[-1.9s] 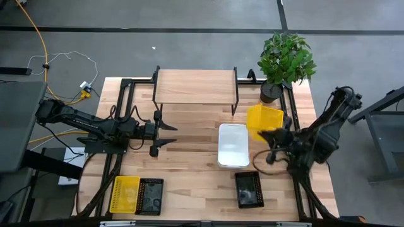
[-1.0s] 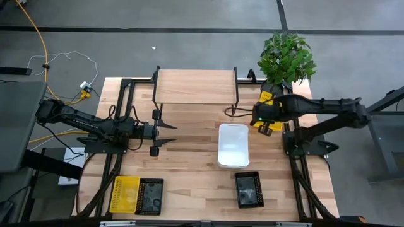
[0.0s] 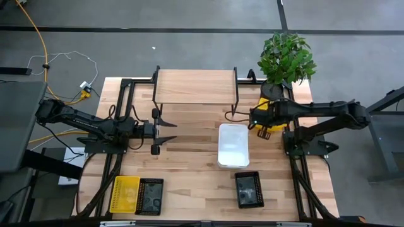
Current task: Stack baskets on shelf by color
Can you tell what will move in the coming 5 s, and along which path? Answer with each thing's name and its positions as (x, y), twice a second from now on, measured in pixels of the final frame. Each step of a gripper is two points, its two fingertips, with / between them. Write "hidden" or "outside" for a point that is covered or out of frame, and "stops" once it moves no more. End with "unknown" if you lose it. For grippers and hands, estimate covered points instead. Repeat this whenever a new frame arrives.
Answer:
robot's left gripper: (178, 127)/(177, 136) (177, 126)/(178, 135) (178, 126)/(178, 135) (178, 126)/(178, 135) (178, 126)/(178, 136) (177, 126)/(178, 135) (177, 126)/(177, 135) (164, 153)/(164, 162) (132, 174)/(132, 182) (130, 169)/(130, 178) (131, 169)/(130, 176)
robot's right gripper: (264, 119)/(264, 119) (264, 120)/(264, 120) (264, 122)/(264, 121) (263, 127)/(267, 119) (255, 128)/(259, 120) (240, 131)/(242, 121) (240, 137)/(241, 126) stops

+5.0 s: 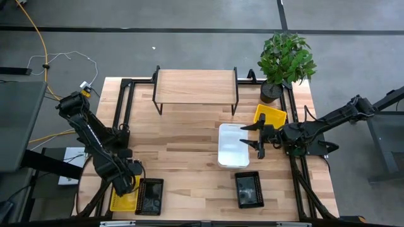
yellow plastic basket: (126, 193) (127, 191) (133, 183) (157, 154) (183, 116) (185, 108) (190, 109) (194, 112) (201, 114) (203, 118) (210, 119)
robot's left gripper: (131, 169)/(130, 176) (131, 172)/(131, 172) (131, 166)/(131, 166) (151, 136)/(151, 136) (165, 110)/(165, 110) (169, 108)/(169, 108) (174, 110)/(174, 110) (179, 114)/(179, 114) (187, 118)/(187, 118) (190, 121)/(195, 125) (187, 131)/(194, 141)
robot's right gripper: (239, 139)/(240, 129) (239, 139)/(240, 129) (239, 139)/(240, 129) (239, 139)/(240, 129) (234, 145)/(233, 134) (210, 136)/(214, 126) (205, 125)/(213, 118) (205, 120)/(213, 113) (213, 114)/(213, 114) (216, 113)/(216, 113) (220, 112)/(220, 112)

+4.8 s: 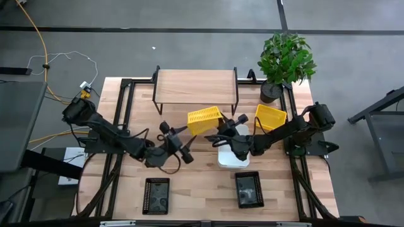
yellow plastic basket: (205, 120) (217, 118) (234, 126) (256, 124) (268, 117) (271, 115) (269, 116) (268, 117) (267, 119) (263, 120) (263, 121)
robot's left gripper: (190, 127)/(196, 135) (177, 131)/(185, 140) (185, 137)/(190, 147) stops
robot's right gripper: (218, 112)/(218, 112) (228, 108)/(228, 108) (252, 113)/(252, 113) (266, 111)/(266, 111) (281, 108)/(281, 108) (285, 109)/(285, 109) (284, 108)/(284, 108) (286, 116)/(286, 116) (282, 117)/(282, 117) (277, 116)/(277, 116) (275, 118)/(280, 118)

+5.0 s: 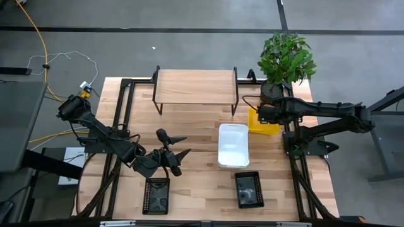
black plastic basket: (156, 196) (156, 196) (156, 196) (156, 196) (156, 196) (156, 196) (156, 196) (156, 196) (156, 196) (156, 196) (164, 197)
robot's left gripper: (187, 138)/(191, 148) (187, 138)/(191, 148) (187, 138)/(191, 148) (187, 137)/(191, 147) (197, 141)/(197, 152) (194, 144)/(194, 155) (189, 154)/(189, 165) (170, 161)/(169, 172) (157, 166)/(156, 176) (160, 171)/(158, 181) (158, 174)/(157, 182)
robot's right gripper: (275, 118)/(280, 118) (272, 120)/(280, 119) (259, 122)/(265, 120) (249, 121)/(254, 117) (249, 127)/(253, 121) (248, 127)/(252, 121) (248, 133)/(251, 126) stops

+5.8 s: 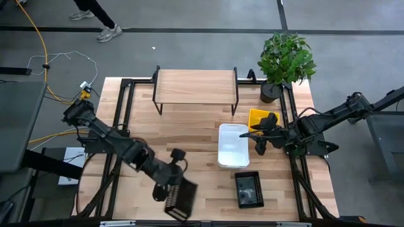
black plastic basket: (181, 199) (217, 201) (246, 207) (250, 199) (248, 195) (247, 193) stops
robot's left gripper: (185, 179)/(185, 179) (219, 181)/(219, 181) (246, 189)/(246, 189) (250, 178)/(250, 178) (244, 177)/(244, 177) (244, 173)/(244, 173) (244, 171)/(244, 174) (241, 170)/(240, 178) (220, 163)/(219, 172) (196, 145)/(196, 154) (193, 144)/(193, 154)
robot's right gripper: (247, 135)/(250, 128) (250, 119)/(254, 113) (250, 117)/(255, 112) (250, 117)/(256, 111) (250, 117)/(256, 112) (250, 117)/(256, 112) (250, 117)/(256, 112) (250, 119)/(255, 113) (251, 138)/(253, 132) (252, 158)/(255, 153) (251, 171)/(255, 166)

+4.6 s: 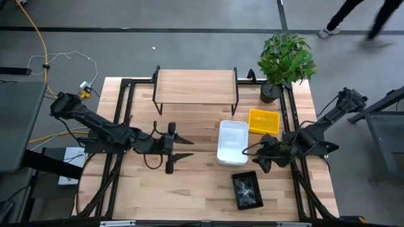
black plastic basket: (247, 190) (247, 190) (248, 190) (248, 190) (249, 190) (249, 190) (225, 150) (218, 97) (222, 87) (225, 90) (225, 90)
black plastic basket: (247, 190) (247, 190) (248, 190) (248, 190) (249, 190) (249, 190) (225, 150) (218, 97) (222, 88) (225, 90) (225, 90)
robot's left gripper: (194, 144)/(194, 153) (193, 144)/(193, 154) (193, 144)/(193, 154) (193, 145)/(193, 154) (191, 144)/(191, 153) (177, 133)/(179, 142) (174, 137)/(176, 146) (172, 141)/(173, 151) stops
robot's right gripper: (252, 161)/(255, 155) (251, 172)/(255, 166) (255, 171)/(261, 167) (253, 181)/(259, 177) (254, 185)/(260, 181) (255, 188)/(255, 188) (227, 130)/(227, 130) (227, 84)/(227, 84) (231, 82)/(231, 82) (231, 84)/(234, 84) (229, 78)/(237, 77)

